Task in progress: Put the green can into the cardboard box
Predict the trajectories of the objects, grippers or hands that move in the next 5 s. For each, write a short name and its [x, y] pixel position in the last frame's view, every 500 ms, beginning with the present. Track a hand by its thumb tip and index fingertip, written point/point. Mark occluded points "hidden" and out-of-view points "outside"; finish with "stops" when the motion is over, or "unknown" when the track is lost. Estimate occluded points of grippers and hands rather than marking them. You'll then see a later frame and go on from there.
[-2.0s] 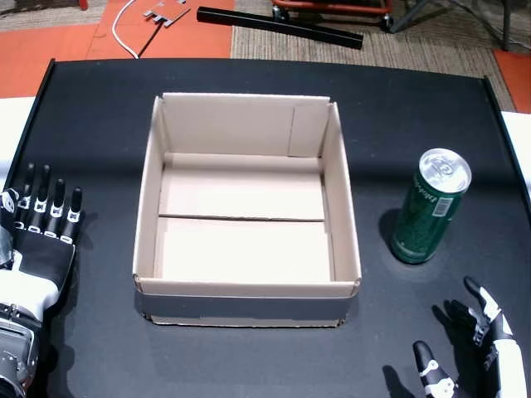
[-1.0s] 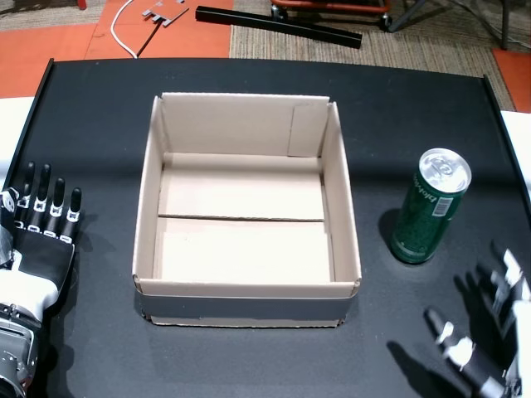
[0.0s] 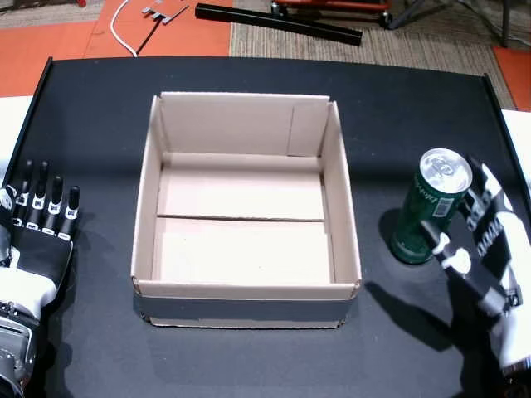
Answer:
green can: [429, 206] [421, 207] [420, 207] [420, 207] [420, 207] [417, 205] [412, 201] [409, 199] [407, 199] [409, 200] [416, 202]
right robot hand: [424, 223]/[470, 158] [414, 196]/[448, 131] [406, 183]/[438, 125] [398, 173]/[431, 124] [392, 166]/[425, 122] [379, 154]/[415, 108] [372, 151]/[409, 109] [367, 155]/[406, 115] [367, 164]/[405, 120] [368, 173]/[403, 128] [380, 174]/[399, 145]

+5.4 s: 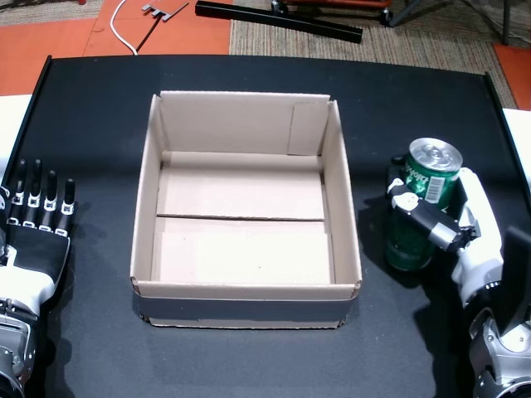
green can: [422, 204] [426, 180] [446, 57] hidden hidden [251, 72] [269, 136] [263, 170] [232, 180] [225, 182] [223, 178]
open cardboard box: [246, 211] [246, 211] [248, 209] [250, 209] [252, 209] [254, 209] [257, 209] [259, 209] [260, 210] [256, 210] [255, 211]
left robot hand: [5, 187]/[22, 161] [4, 184]/[21, 158] [7, 181]/[24, 154] [9, 178]/[26, 152] [11, 177]/[28, 152] [12, 177]/[30, 151] [12, 177]/[29, 150] [13, 177]/[30, 150] [15, 176]/[31, 149] [16, 176]/[33, 149] [19, 175]/[38, 149]
right robot hand: [390, 176]/[396, 158] [384, 159]/[386, 147] [390, 51]/[398, 42] [387, 2]/[399, 0] [275, 0]/[289, 0] [193, 74]/[222, 13] [213, 163]/[230, 90] [215, 200]/[226, 128] [185, 185]/[204, 112] [180, 193]/[185, 113] [183, 184]/[184, 104]

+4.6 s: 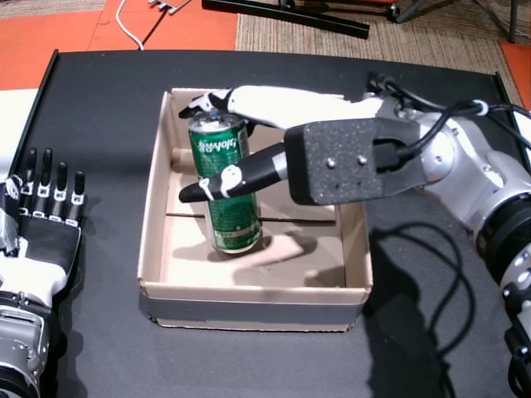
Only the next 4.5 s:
green can: [225, 182] [222, 177] [206, 167] [206, 167] [206, 167] [206, 167] [202, 169] stops
left robot hand: [16, 176]/[33, 149] [20, 175]/[40, 148] [23, 172]/[43, 145] [24, 172]/[44, 146] [24, 172]/[45, 146] [25, 171]/[45, 146] [24, 173]/[44, 148] stops
right robot hand: [181, 196]/[181, 114] [183, 182]/[184, 102] [206, 98]/[205, 2] [260, 29]/[263, 0] [316, 0]/[327, 0] [434, 0]/[476, 0] [481, 107]/[522, 44] [482, 217]/[521, 138] [456, 298]/[502, 208] [436, 327]/[481, 238]

